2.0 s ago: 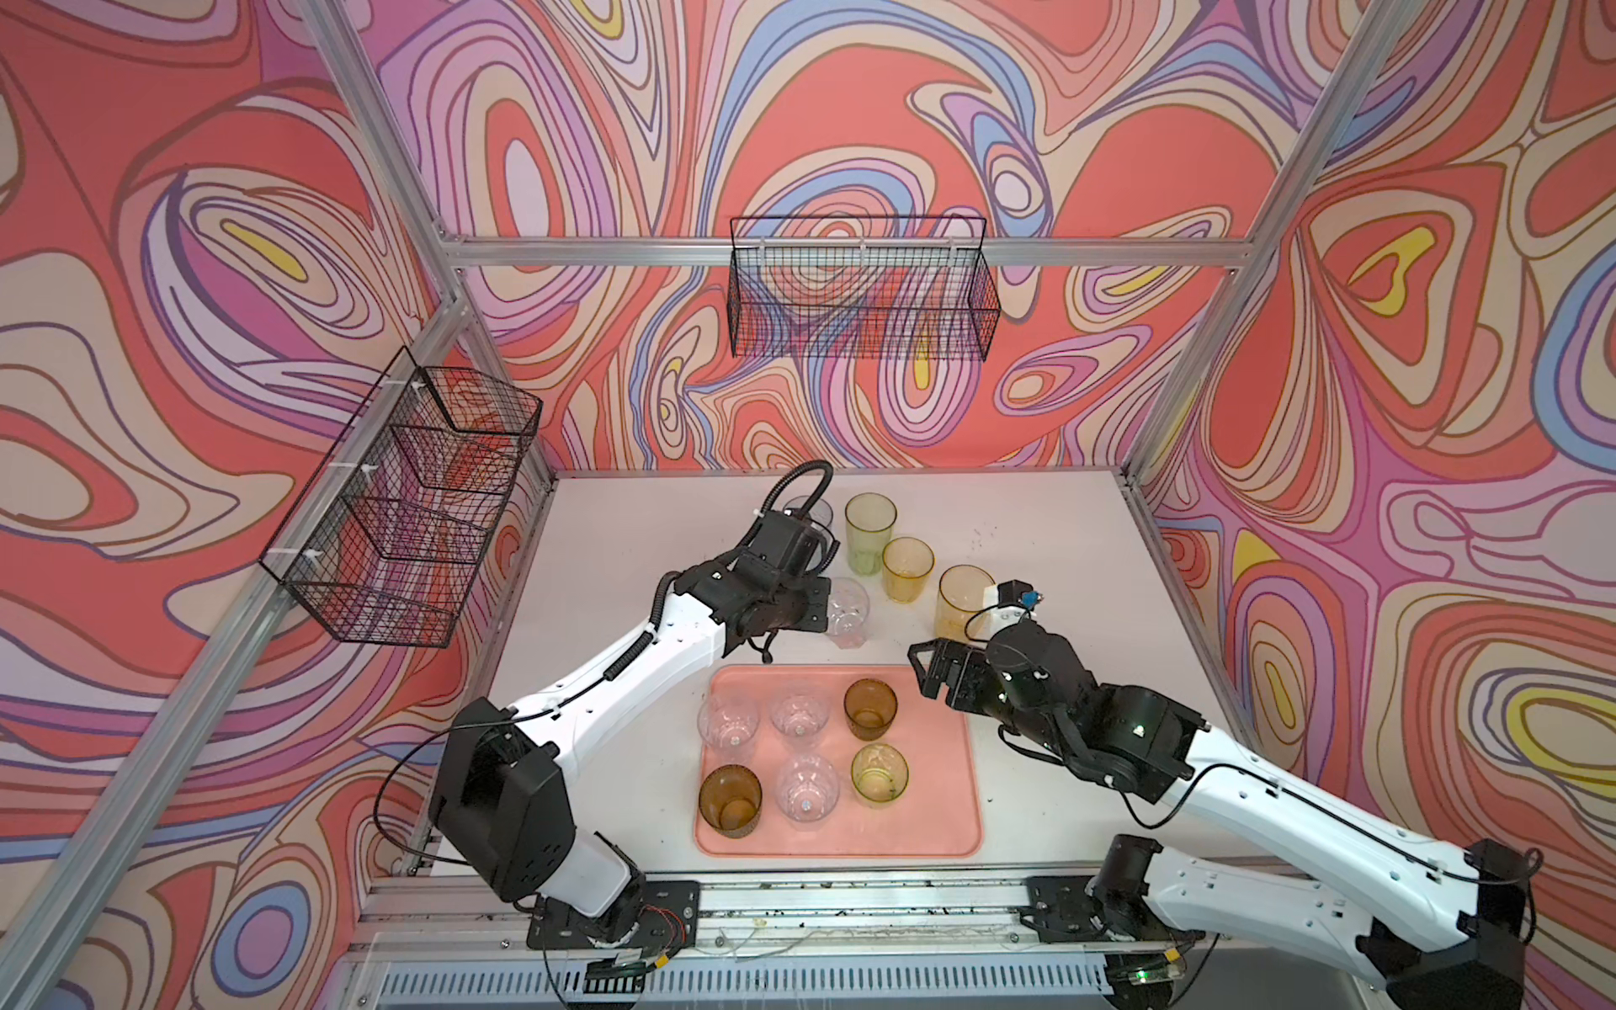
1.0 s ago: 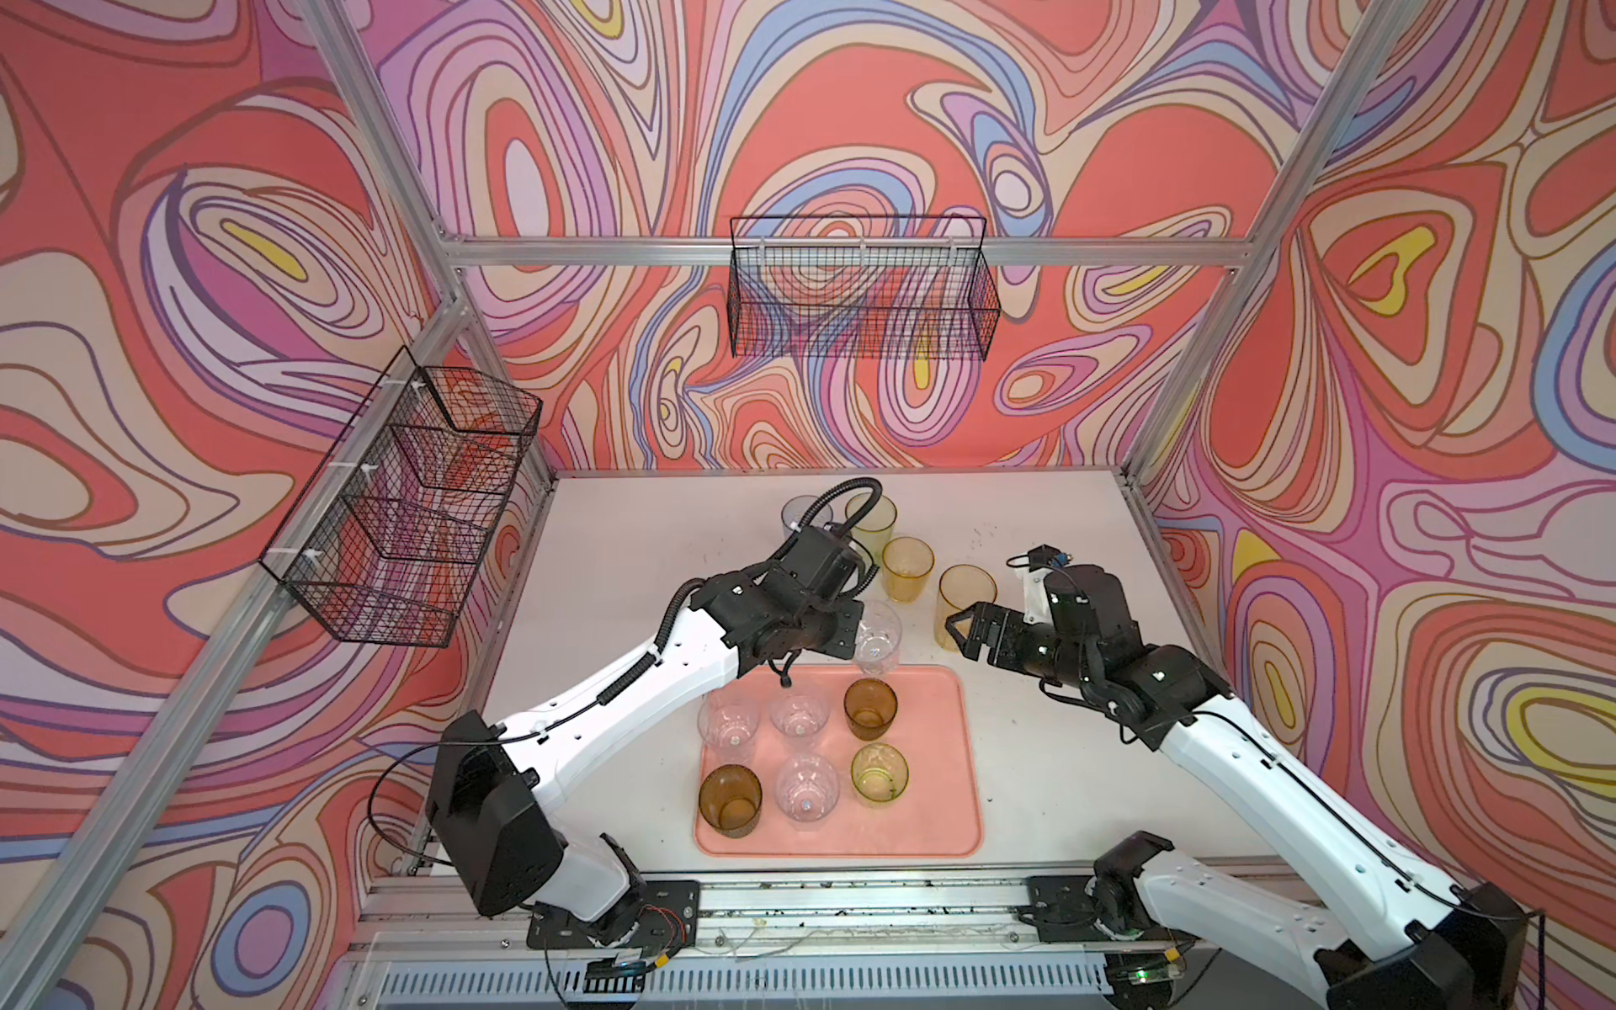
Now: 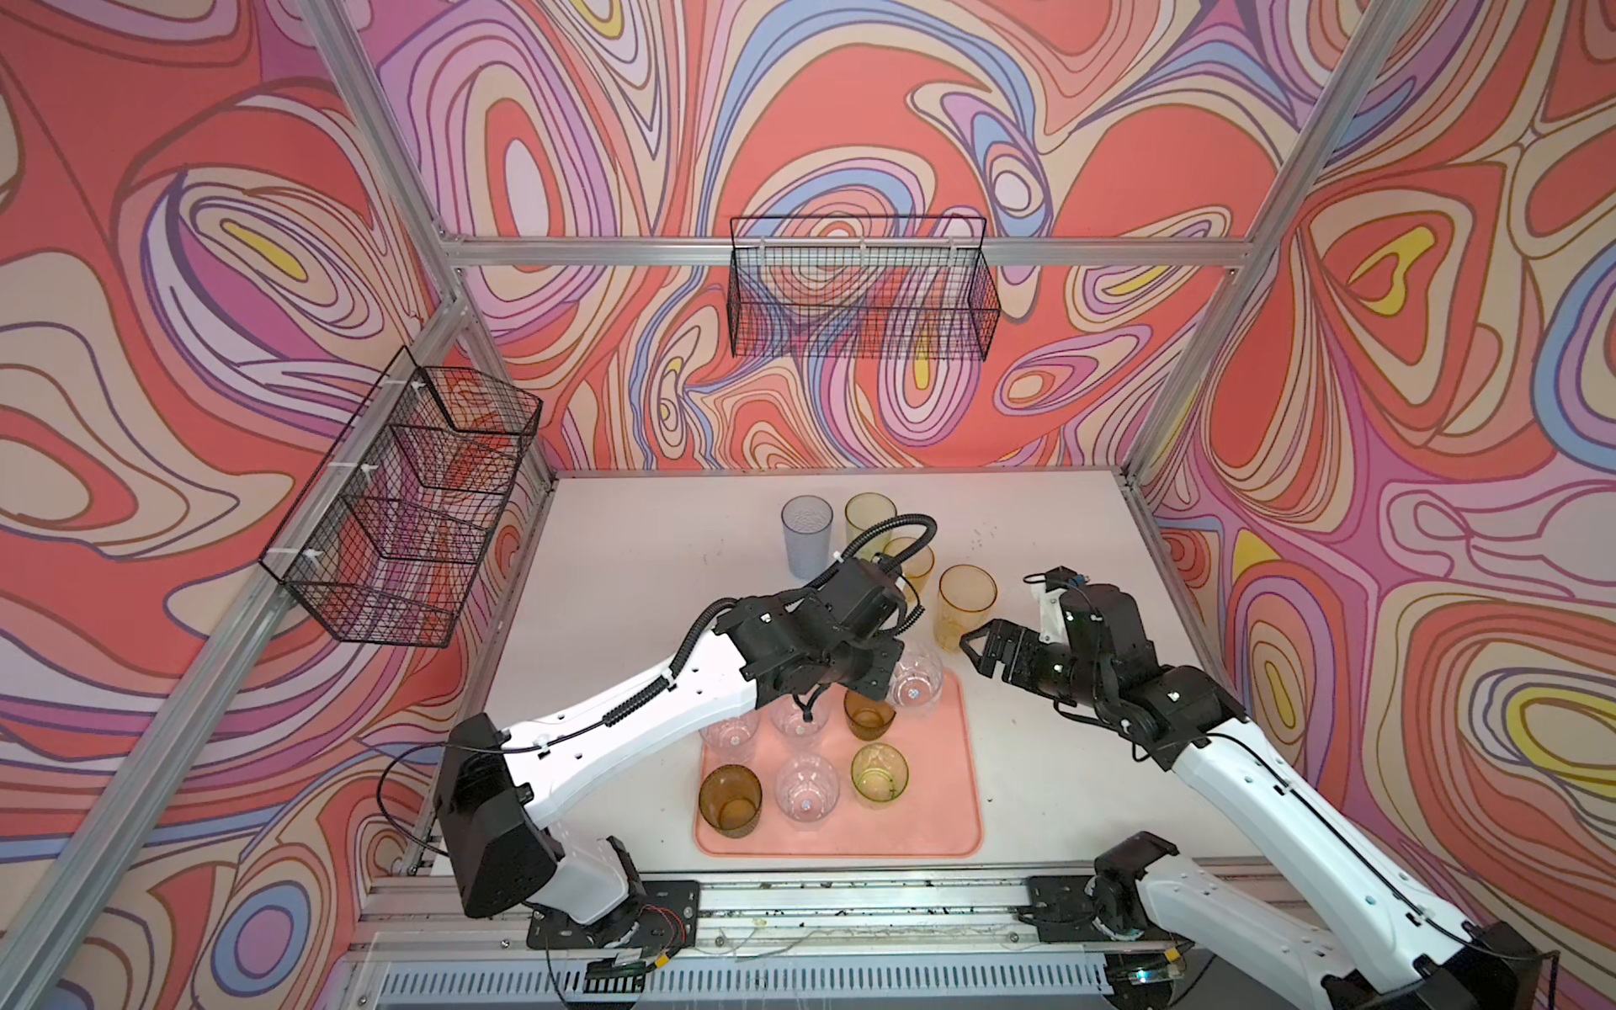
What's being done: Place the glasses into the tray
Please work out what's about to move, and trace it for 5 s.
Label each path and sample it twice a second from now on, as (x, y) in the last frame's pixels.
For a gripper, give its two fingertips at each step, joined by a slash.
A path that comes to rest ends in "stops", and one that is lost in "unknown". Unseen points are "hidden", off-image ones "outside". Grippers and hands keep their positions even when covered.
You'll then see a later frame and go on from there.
clear faceted glass: (917, 679) (933, 704) (947, 734) (947, 748) (947, 760) stops
robot's left gripper: (882, 658)/(886, 660) (902, 684)/(905, 685) (918, 710)/(921, 712) (920, 723)/(923, 726) (922, 738)/(925, 740) (922, 742)/(925, 744) (922, 744)/(924, 746) (920, 740)/(933, 749) (921, 734)/(935, 744) (905, 704)/(945, 733) (858, 660)/(921, 699)

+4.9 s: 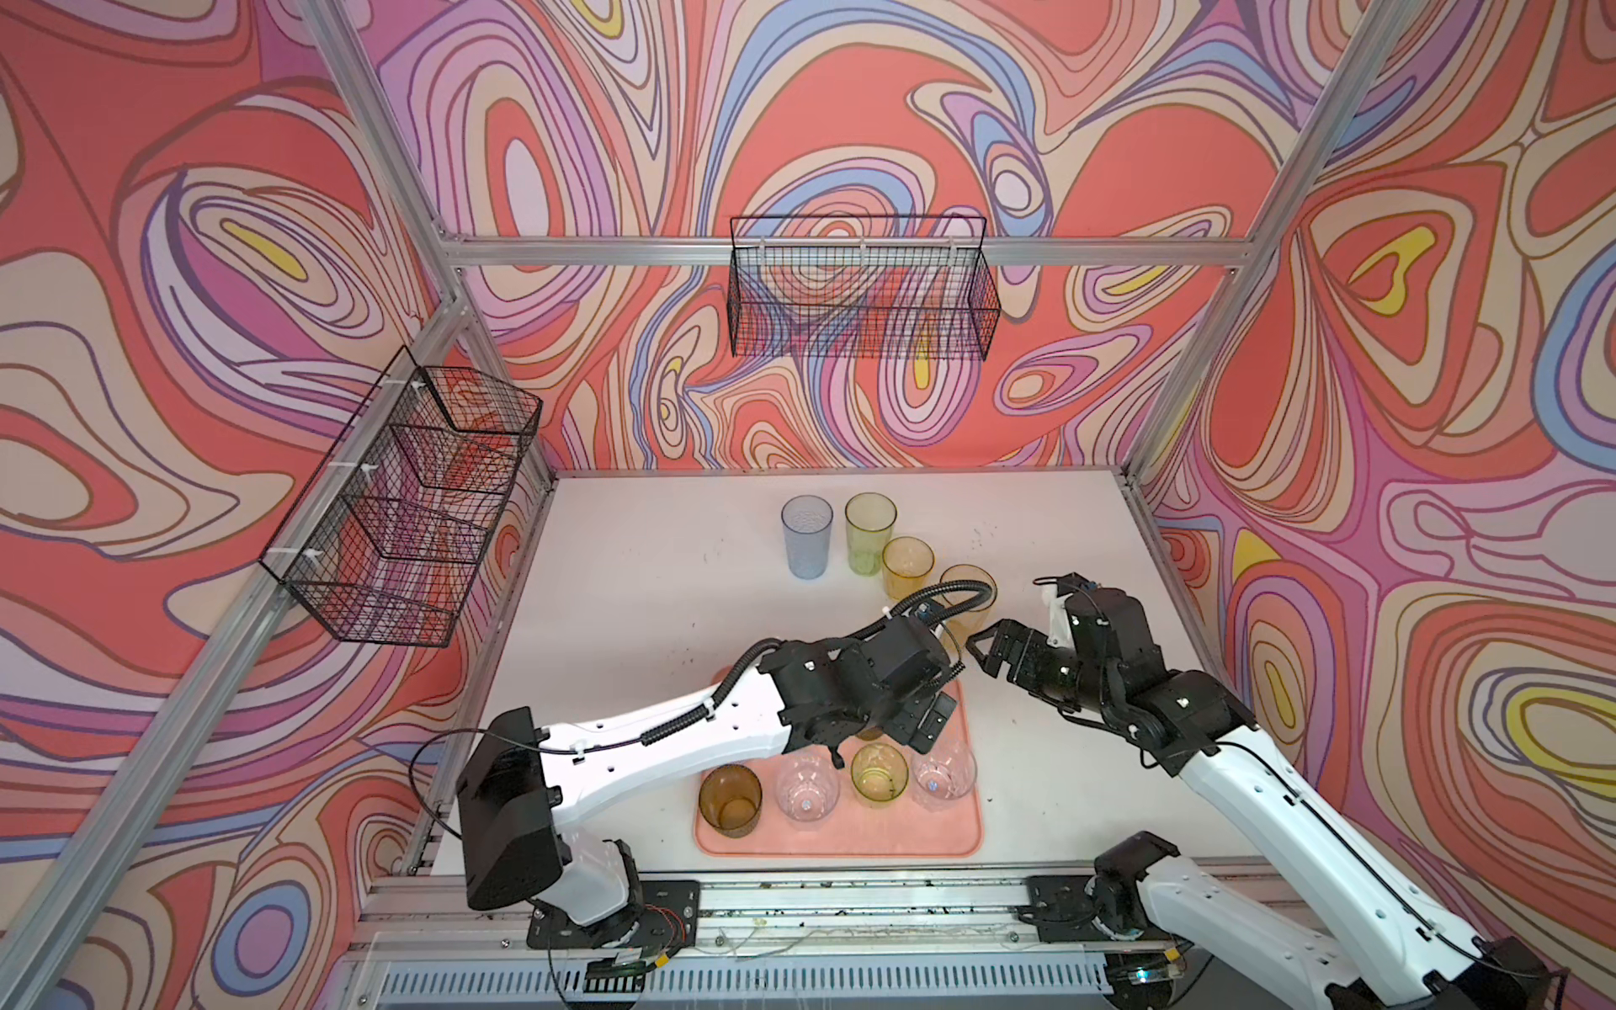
robot's left gripper: (878, 666)/(940, 709) (805, 650)/(870, 681) (758, 660)/(823, 680) (772, 659)/(835, 675) stops
robot's right gripper: (969, 642)/(1018, 666) (954, 613)/(999, 639) (857, 589)/(911, 602) (820, 568)/(869, 575) (847, 559)/(895, 564) (867, 564)/(899, 562) (876, 564)/(891, 562) stops

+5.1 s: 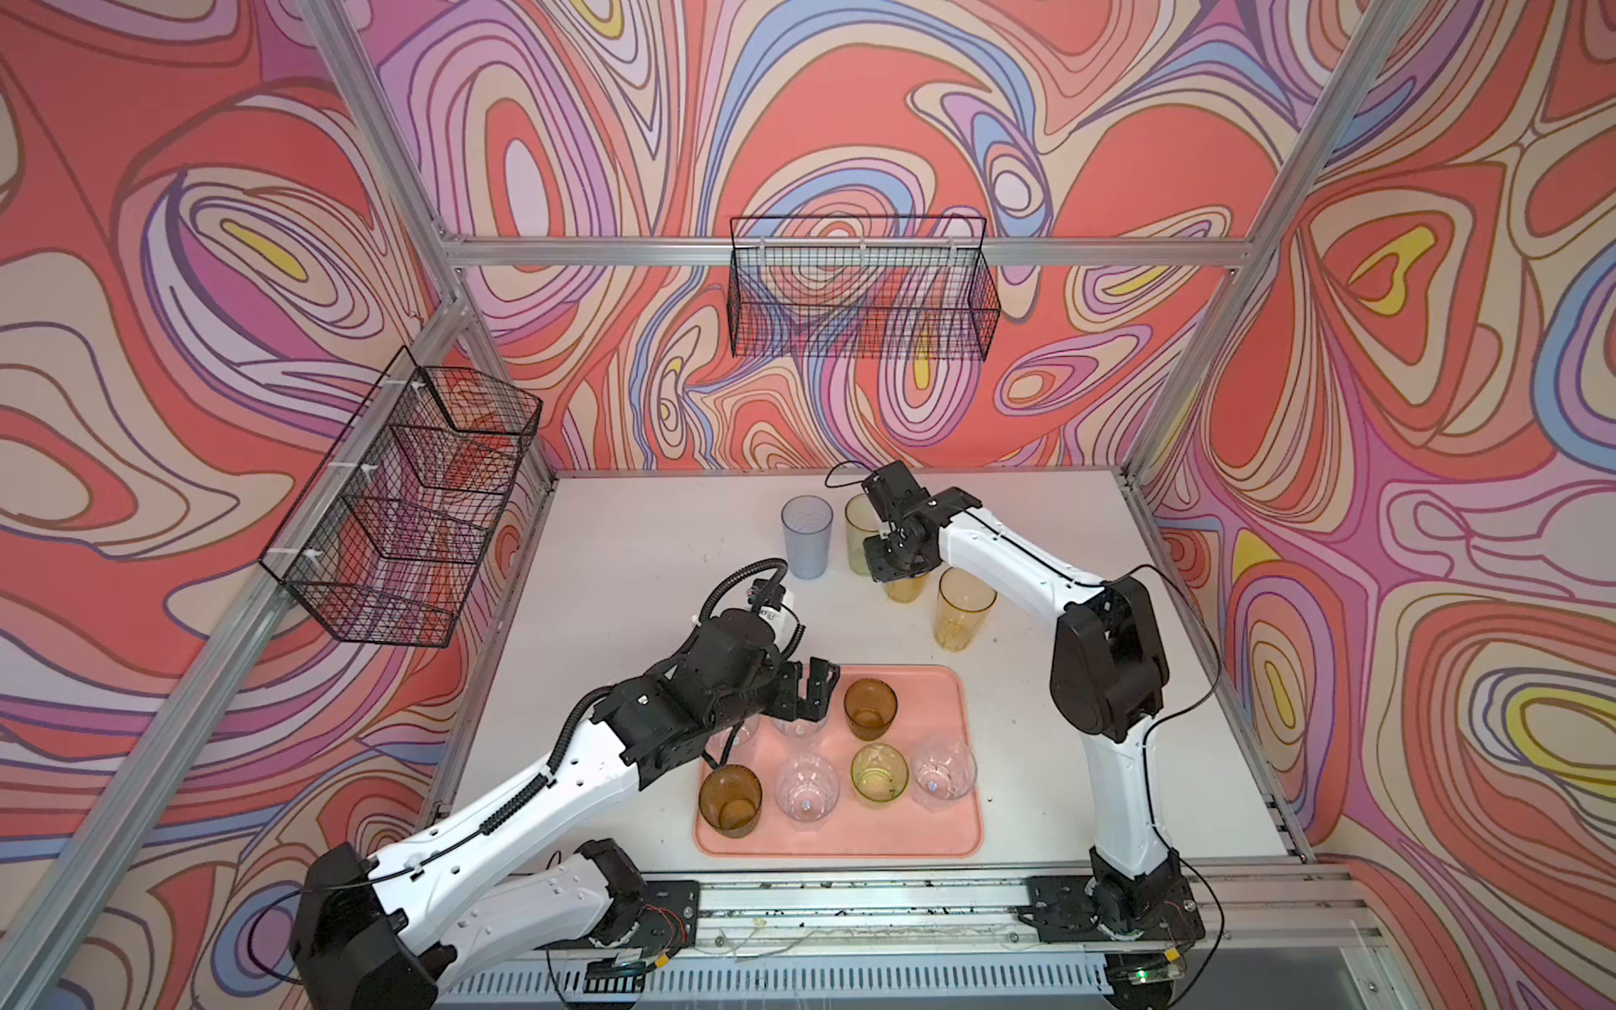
short amber glass: (906, 568) (906, 571) (910, 575) (913, 580) (912, 585) (901, 589) (892, 590) (886, 593) (884, 599) (898, 615) (912, 629)
robot's left gripper: (775, 658)/(838, 672) (776, 660)/(838, 673) (776, 659)/(838, 672) (775, 658)/(837, 670) (774, 658)/(837, 669) (774, 657)/(836, 668) (770, 658)/(833, 669) (759, 666)/(821, 678) (747, 681)/(809, 695) stops
robot's right gripper: (884, 566)/(894, 564) (886, 572)/(894, 570) (888, 572)/(891, 571) (891, 575)/(891, 575) (890, 581)/(890, 581) (879, 584)/(879, 584) (875, 585)/(875, 585) (853, 589)/(853, 589) (868, 591)/(868, 591) (890, 609)/(890, 609) (896, 629)/(896, 629)

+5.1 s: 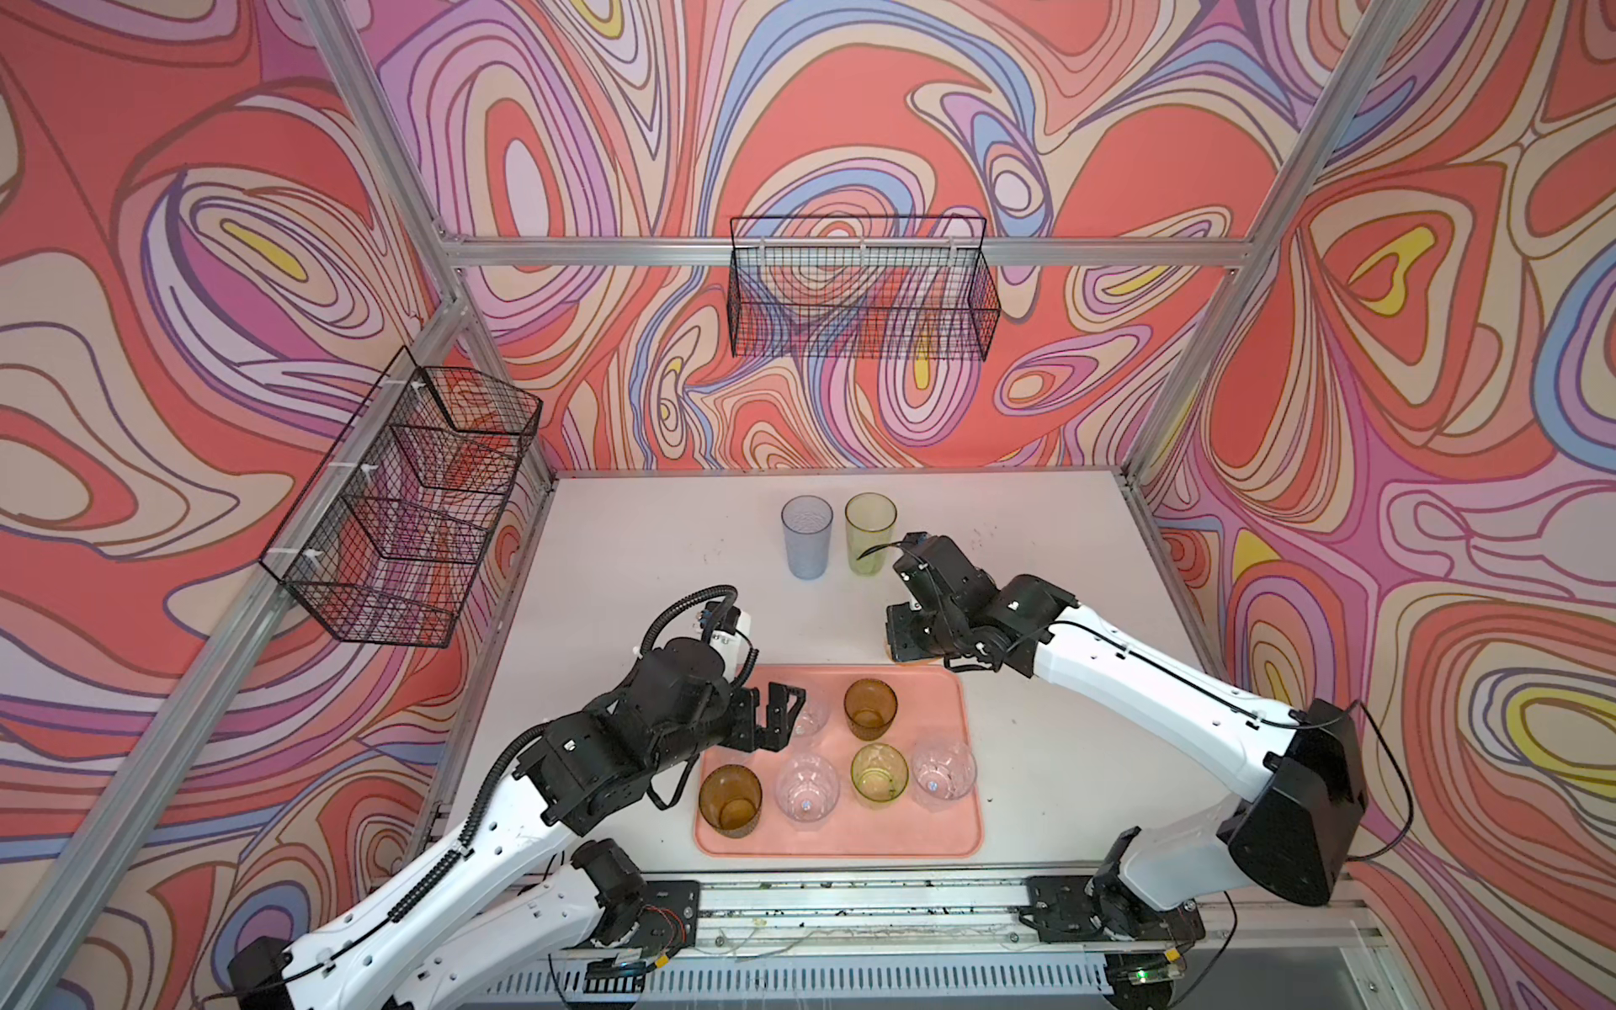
short amber glass: (914, 631) (922, 649) (927, 669) (929, 684) (929, 694) stops
robot's left gripper: (740, 683)/(803, 695) (742, 684)/(806, 696) (743, 683)/(807, 695) (745, 683)/(808, 694) (745, 682)/(809, 694) (745, 682)/(809, 694) (745, 682)/(808, 694) (747, 674)/(811, 686) (747, 628)/(816, 638) (758, 593)/(830, 599) (739, 572)/(811, 570)
robot's right gripper: (897, 631)/(897, 631) (904, 646)/(904, 646) (913, 667)/(913, 667) (915, 679)/(915, 679) (914, 687)/(914, 687) (913, 694)/(913, 694) (908, 697)/(919, 696) (893, 680)/(941, 678) (897, 651)/(961, 642) (925, 622)/(993, 611) (939, 595)/(1008, 584)

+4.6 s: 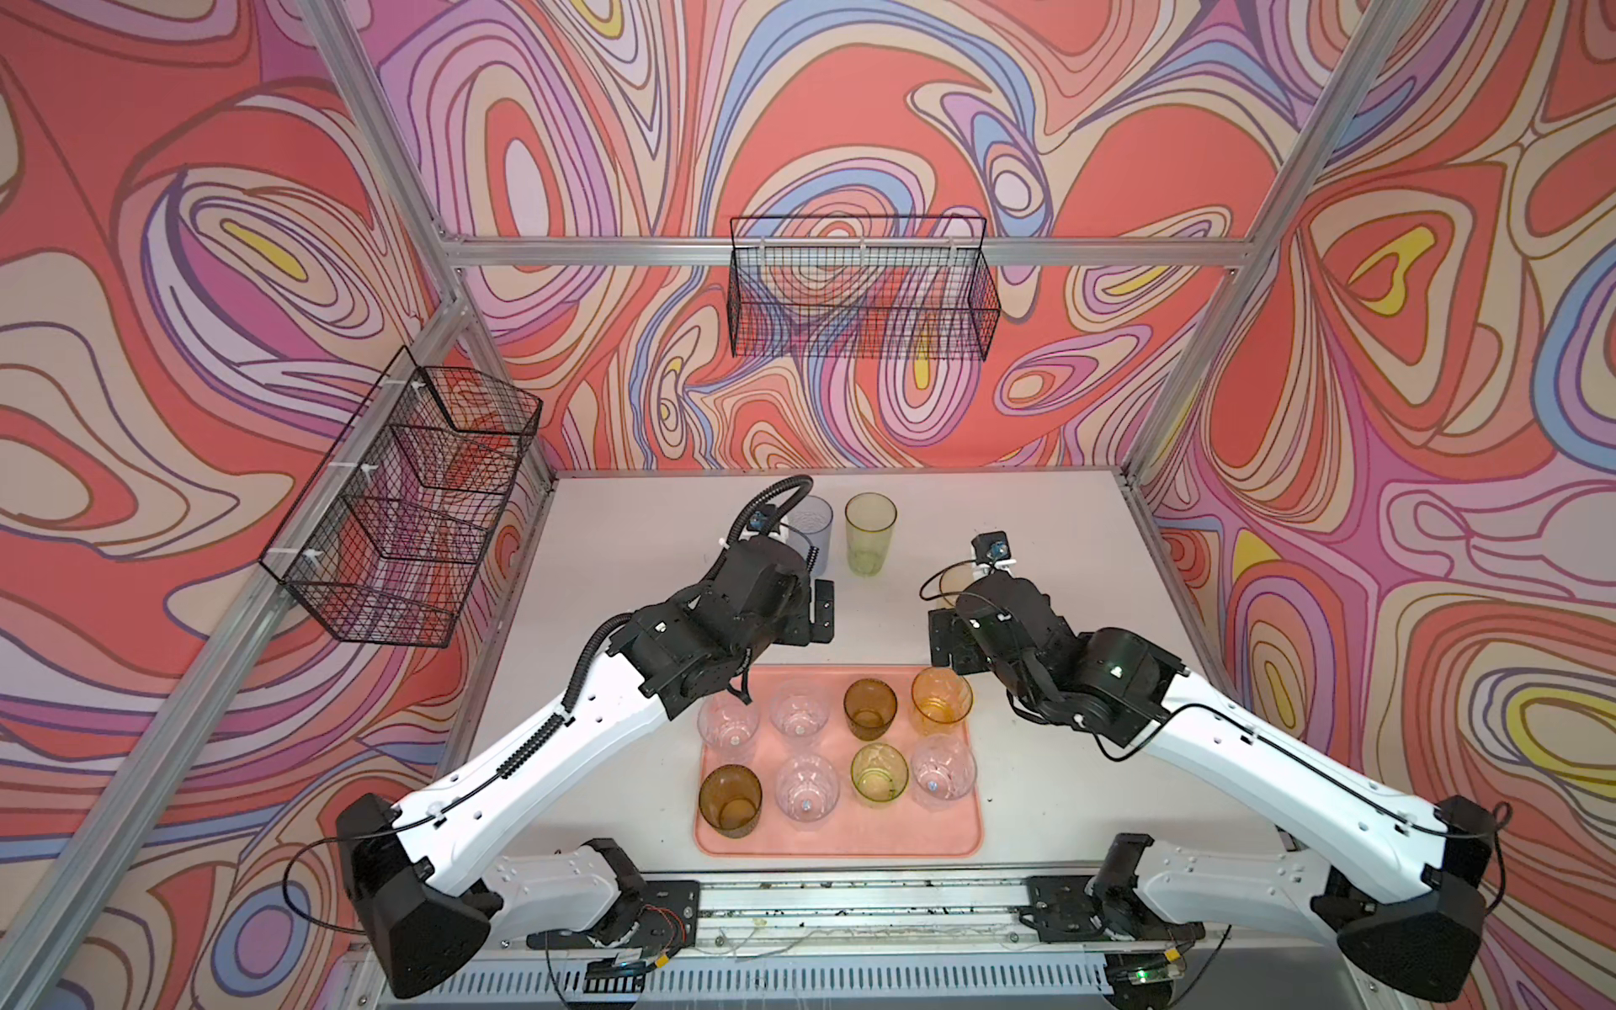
tall blue glass: (805, 535) (805, 535) (805, 535) (805, 535) (805, 535) (805, 535) (804, 536) (805, 534) (800, 530) (784, 536) (766, 554)
robot's left gripper: (757, 587)/(829, 592) (729, 569)/(801, 563) (690, 564)/(753, 542) (733, 547)/(789, 525) (757, 522)/(788, 513) (762, 523)/(789, 517) (770, 518)/(791, 513) (779, 517)/(784, 516) (773, 526)/(775, 526) (751, 526)/(753, 525) (721, 547)/(724, 546)
robot's right gripper: (932, 616)/(1001, 605) (946, 581)/(1014, 573) (937, 536)/(997, 532) (970, 522)/(1026, 529) (975, 523)/(1028, 533) (980, 542)/(1033, 553) (985, 548)/(1041, 559) (991, 548)/(1048, 560) (991, 559)/(1048, 573) (989, 565)/(1042, 583) (985, 573)/(1036, 593)

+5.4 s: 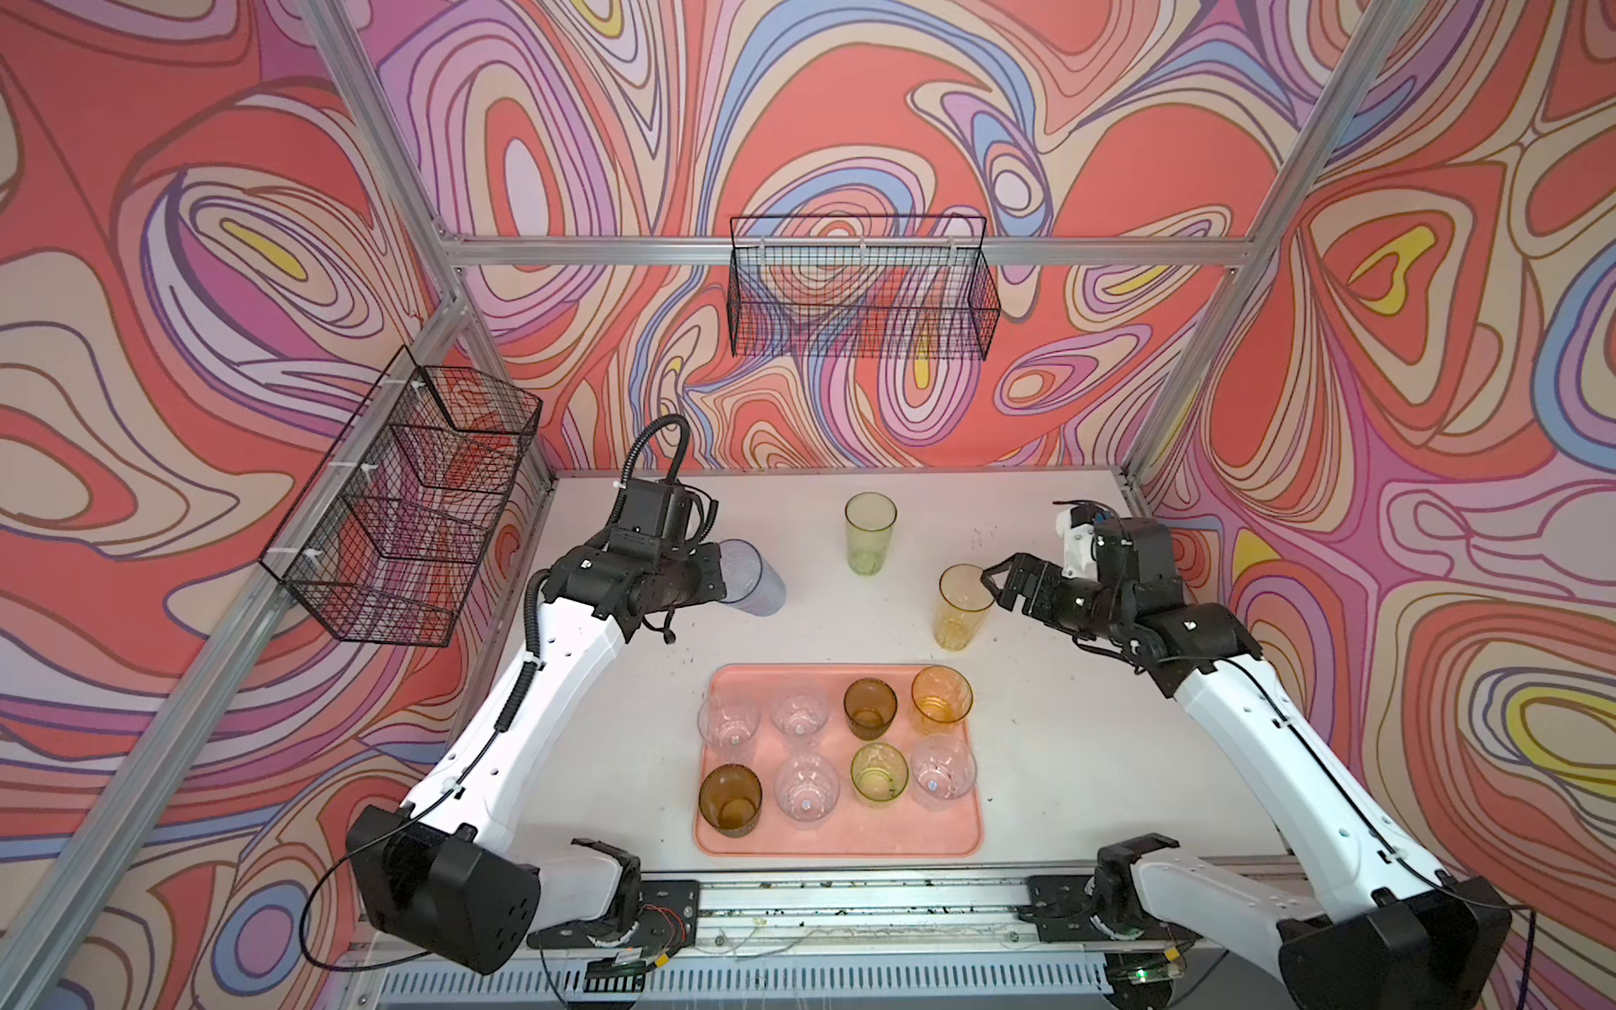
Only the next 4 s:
tall blue glass: (750, 576) (745, 609) (745, 626) (747, 652) (747, 665) stops
robot's left gripper: (707, 575)/(710, 575) (706, 605)/(709, 604) (712, 621)/(715, 621) (713, 642)/(716, 642) (717, 657)/(720, 657) (720, 659)/(723, 659) (715, 657)/(739, 658) (701, 652)/(750, 653) (690, 653)/(757, 655)

